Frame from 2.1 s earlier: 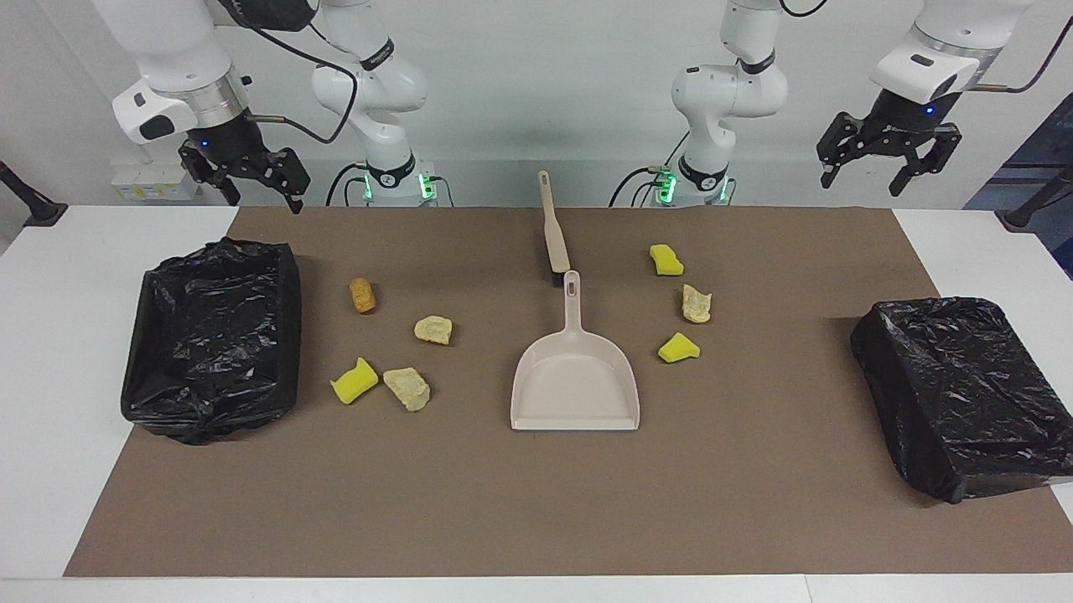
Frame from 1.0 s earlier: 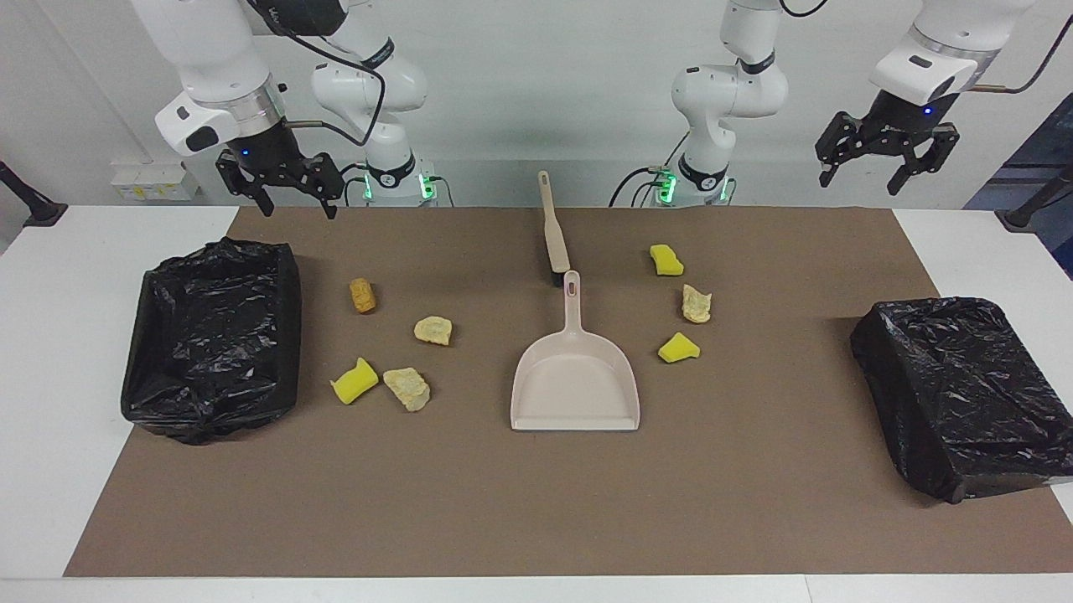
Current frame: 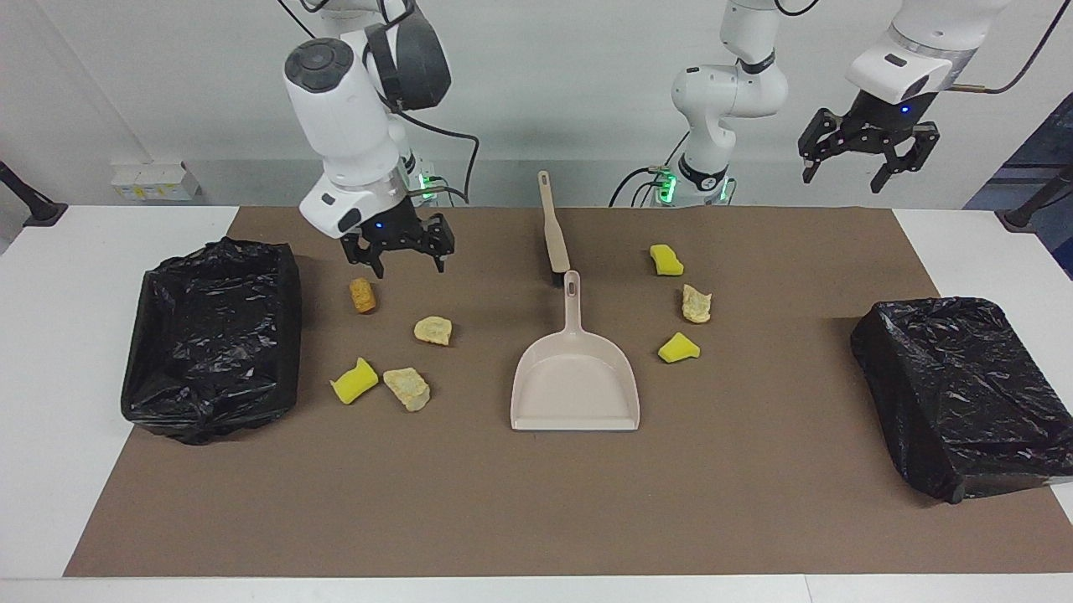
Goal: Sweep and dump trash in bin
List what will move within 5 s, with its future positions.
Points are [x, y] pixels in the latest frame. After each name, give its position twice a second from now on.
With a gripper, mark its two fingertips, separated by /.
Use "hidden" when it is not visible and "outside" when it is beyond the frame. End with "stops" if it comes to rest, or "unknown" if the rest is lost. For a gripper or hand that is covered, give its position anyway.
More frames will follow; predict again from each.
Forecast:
beige dustpan: [575, 373] [575, 373] [575, 373] [575, 373] [573, 380] [556, 392] [518, 386] [495, 364] [484, 353] [493, 342] [498, 332]
beige hand brush: [553, 231] hidden hidden hidden hidden hidden [553, 231] [553, 231] [555, 232] [561, 233] [645, 259]
robot's left gripper: [810, 179]/[873, 187] [795, 178]/[858, 187] [788, 177]/[851, 187] [786, 172]/[848, 182] [741, 165]/[797, 175] [676, 173]/[727, 181] [586, 183]/[631, 187] [530, 209]/[569, 210] [531, 208]/[564, 207] [558, 207]/[569, 207] [624, 222]/[635, 220]
robot's right gripper: [388, 276]/[443, 270] [493, 304]/[544, 301] [552, 299]/[598, 301] [547, 302]/[584, 306] [559, 309]/[574, 310] [523, 329]/[539, 326] [459, 323]/[474, 315] [413, 323]/[423, 311] [416, 322]/[422, 310] [422, 320]/[428, 307] [428, 319]/[432, 306]

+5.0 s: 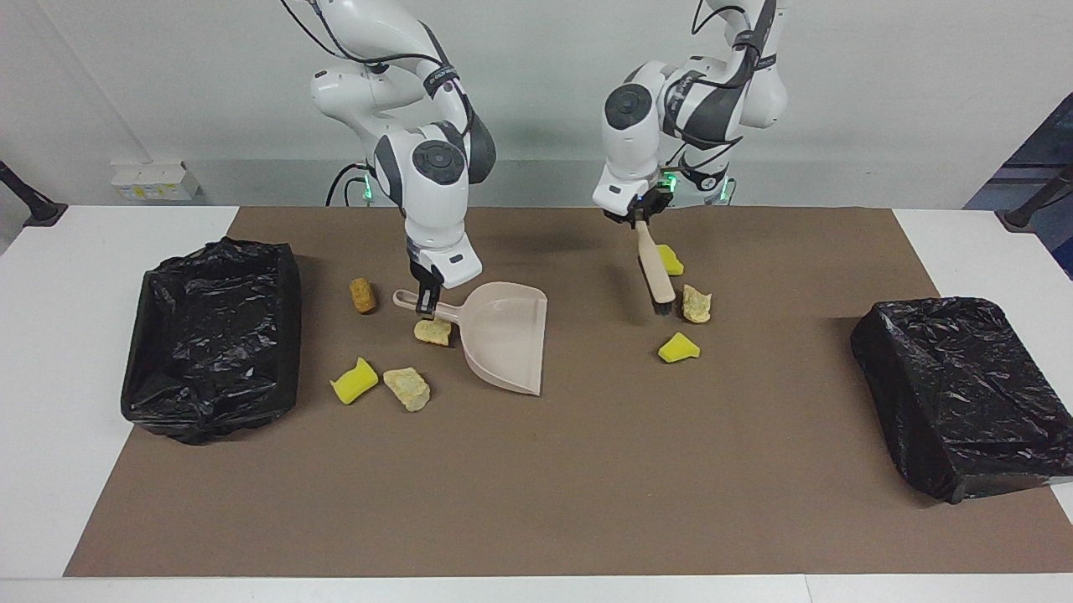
beige hand brush: [652, 261] [681, 260] [708, 261] [671, 293] [594, 285] [617, 279] [648, 272] [644, 267] [581, 264] [545, 257] [597, 272]
yellow sponge piece: [666, 260] [666, 260] [666, 260] [672, 271] [636, 289] [634, 290] [634, 290] [613, 289] [556, 288] [522, 288] [541, 292]
croissant piece: [696, 303] [696, 303] [694, 304] [659, 321] [572, 329] [554, 327] [541, 324] [533, 322] stops
yellow sponge piece: [677, 348] [677, 348] [677, 348] [677, 348] [635, 366] [632, 367] [632, 367] [631, 367] stops
robot's left gripper: [633, 226]/[644, 223] [691, 222]/[701, 216] [674, 233]/[683, 227] [642, 263]/[652, 259] [584, 255]/[595, 255] [589, 214]/[601, 215] [635, 209]/[646, 207] [636, 250]/[646, 246] [570, 260]/[580, 258] [522, 225]/[534, 225] [573, 225]/[584, 223]

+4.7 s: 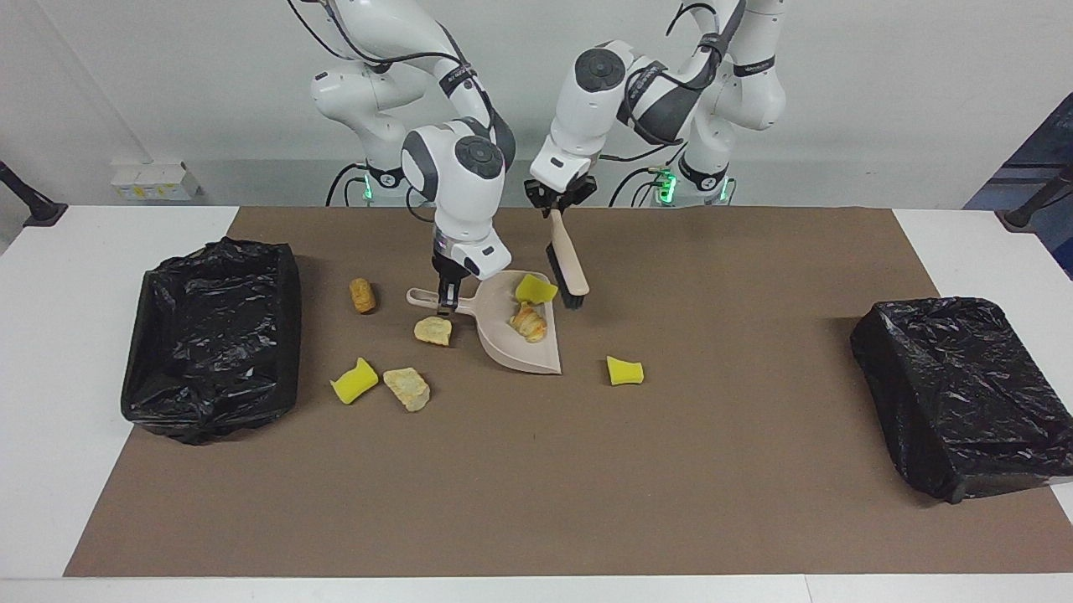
beige dustpan: [510, 320] [510, 320] [510, 320] [510, 320] [510, 320] [503, 322] [513, 327] [518, 325] [476, 320] [374, 330] [250, 323]
beige hand brush: [563, 250] [629, 294] [660, 327] [625, 316] [553, 280] [529, 266] [541, 245] [566, 214] [587, 201] [574, 203] [569, 208]
yellow sponge piece: [535, 290] [546, 293] [550, 295] [550, 295] [527, 289] [505, 288] [529, 293] [534, 299] [494, 293] [397, 300] [283, 297]
croissant piece: [528, 323] [528, 323] [528, 323] [528, 322] [505, 313] [488, 318] [501, 325] [506, 325] [464, 320] [361, 326] [240, 318]
yellow sponge piece: [624, 370] [624, 370] [624, 370] [586, 356] [522, 332] [510, 332] [529, 337] [536, 335] [492, 333] [389, 341] [266, 337]
robot's left gripper: [542, 216]/[554, 215] [605, 247]/[616, 246] [669, 295]/[681, 296] [629, 290]/[641, 292] [551, 247]/[562, 249] [523, 234]/[535, 236] [532, 210]/[544, 212] [557, 174]/[569, 175] [574, 168]/[585, 168] [562, 177]/[573, 176] [559, 183]/[569, 182]
robot's right gripper: [443, 314]/[444, 301] [443, 314]/[443, 301] [442, 314]/[443, 301] [442, 314]/[443, 301] [442, 314]/[443, 301] [434, 316]/[436, 303] [442, 329]/[444, 316] [447, 330]/[448, 317] [393, 326]/[396, 311] [277, 329]/[283, 313] [147, 308]/[157, 292]

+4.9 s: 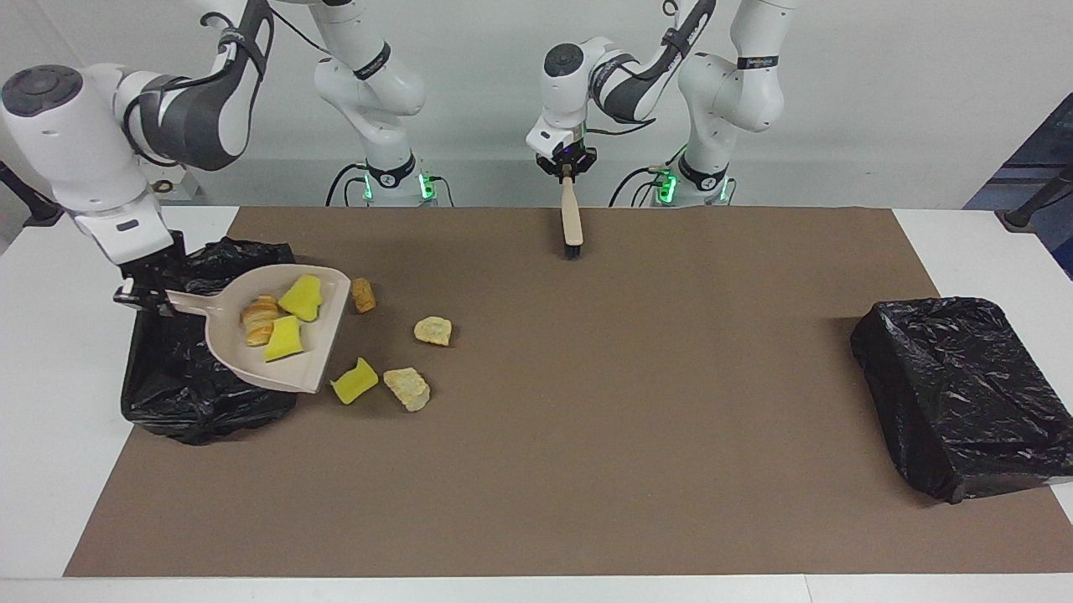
beige dustpan: [270, 325] [182, 318] [145, 311] [116, 296] [100, 288] [134, 296] [221, 316] [334, 349] [429, 374] [506, 379] [558, 370]
yellow sponge piece: [302, 298] [226, 292] [252, 295] [254, 292] [255, 290] [255, 290] [255, 290] hidden [255, 290] stops
croissant piece: [260, 320] [181, 313] [232, 325] [242, 324] [248, 323] [248, 323] [248, 323] hidden [248, 323] stops
yellow sponge piece: [283, 338] [211, 334] [243, 357] [236, 359] stops
robot's left gripper: [559, 181]/[570, 180] [555, 187]/[573, 186] [570, 208]/[610, 204] [659, 231]/[704, 230] [725, 208]/[777, 213] [775, 180]/[833, 187] [815, 198]/[876, 204] [819, 197]/[880, 204] [828, 195]/[891, 199] [839, 193]/[902, 195] [839, 193]/[902, 195]
robot's right gripper: [174, 314]/[183, 299] [68, 298]/[76, 283] [32, 294]/[37, 277] outside outside outside/[1, 250] [110, 293]/[117, 277] [241, 313]/[253, 300] [374, 314]/[390, 306] [474, 305]/[490, 301] [551, 303]/[566, 303]

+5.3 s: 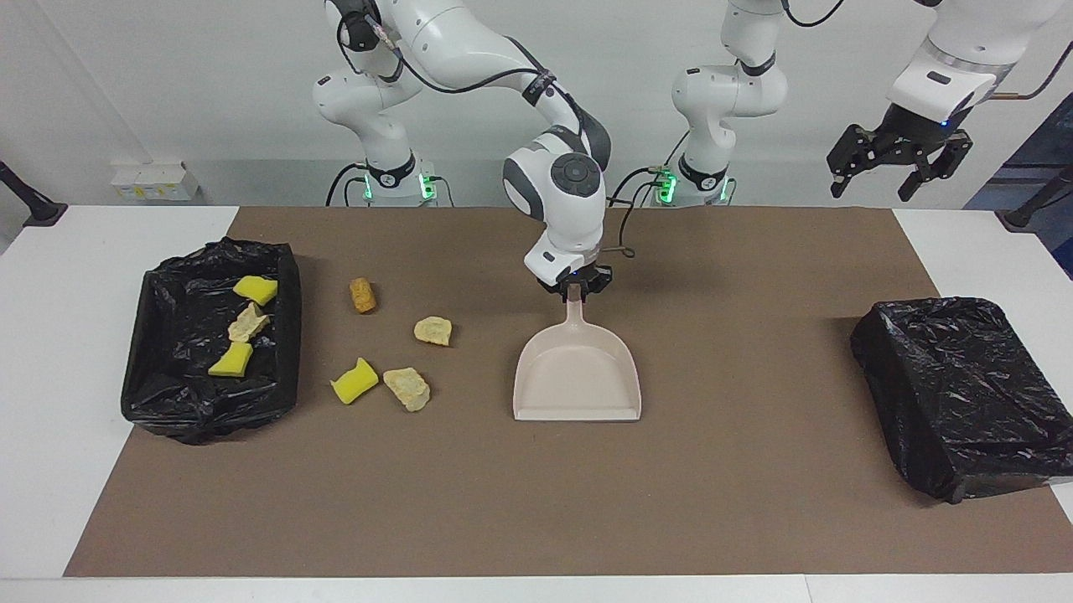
beige dustpan: [577, 365] [577, 365] [577, 365] [577, 365] [577, 365] [577, 365] [577, 365] [577, 365] [576, 368] [580, 359] [576, 339]
beige hand brush: hidden hidden [562, 209] [562, 209] [561, 209] [555, 210] [516, 222] [441, 251] [369, 271] [333, 278] [363, 280]
orange-brown nugget: [362, 295] [362, 295] [362, 295] [362, 295] [362, 295] [362, 295] [362, 295] [362, 295] [362, 295] [362, 295] [388, 295]
robot's left gripper: [839, 193]/[902, 195] [839, 193]/[902, 195] [839, 193]/[902, 195] [839, 193]/[902, 195] [813, 183]/[877, 188] [681, 236]/[736, 237] [578, 281]/[625, 279] [560, 306]/[603, 304] [563, 302]/[580, 301] [601, 296]/[616, 299] [624, 281]/[634, 290]
robot's right gripper: [565, 300]/[582, 300] [550, 273]/[594, 275] [552, 216]/[593, 219] [547, 188]/[584, 191] [549, 185]/[579, 191] [559, 186]/[568, 187] [519, 190]/[530, 191] [443, 214]/[454, 214] [363, 237]/[375, 238] [326, 235]/[338, 236] [363, 239]/[374, 240]

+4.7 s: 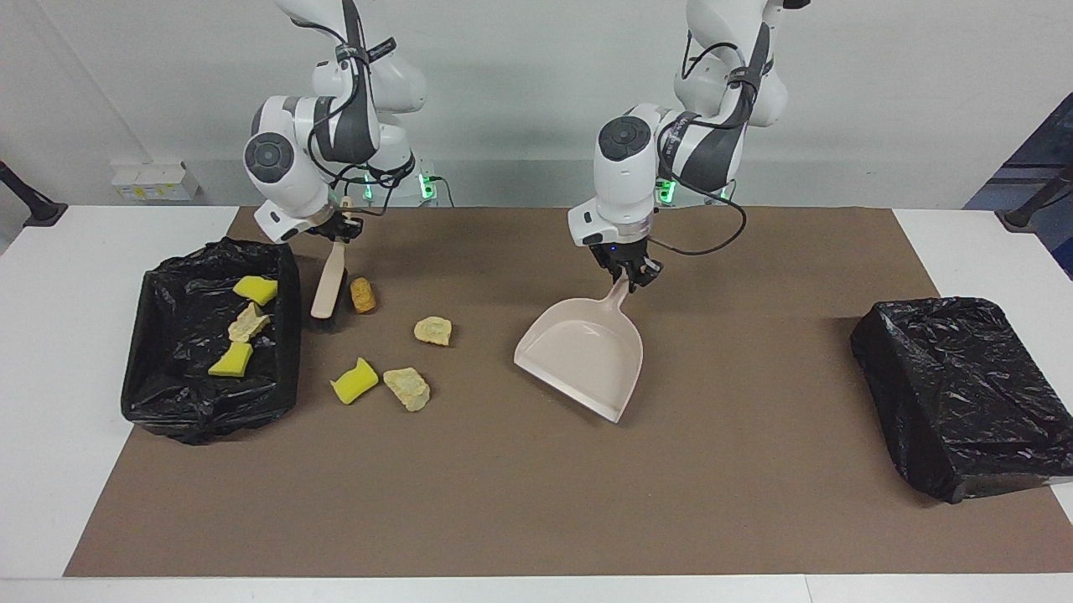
beige dustpan: [585, 350] [568, 328] [561, 322] [558, 320] [566, 331] [570, 334] stops
beige hand brush: [330, 278] [394, 281] [453, 283] [497, 276] [515, 262] [429, 289] [356, 327] [336, 354] [385, 358] [453, 353] [513, 334]
orange-brown nugget: [362, 295] [413, 295] [474, 296] [511, 298] [546, 303] [552, 304] stops
small pale bread piece: [433, 330] [433, 330] [470, 341] [494, 348] [488, 348] [487, 348] [486, 348] [486, 348] [486, 348] [503, 340] [532, 317]
yellow sponge piece: [354, 380] [354, 380] [354, 380] [354, 380] [354, 380] [354, 380] [355, 380] [357, 382] [401, 384] [473, 371] [536, 346]
large pale bread piece: [406, 389] [406, 389] [406, 389] [406, 389] [406, 389] [406, 389] [406, 389] [406, 389] [438, 392] [493, 398] [535, 396]
robot's right gripper: [336, 239]/[348, 240] [395, 244]/[406, 245] [454, 245]/[465, 245] [504, 243]/[514, 243] [523, 223]/[534, 221] [433, 247]/[446, 246] [328, 278]/[342, 278] [312, 316]/[325, 315] [381, 314]/[394, 314] [438, 312]/[450, 310] [485, 295]/[495, 290]

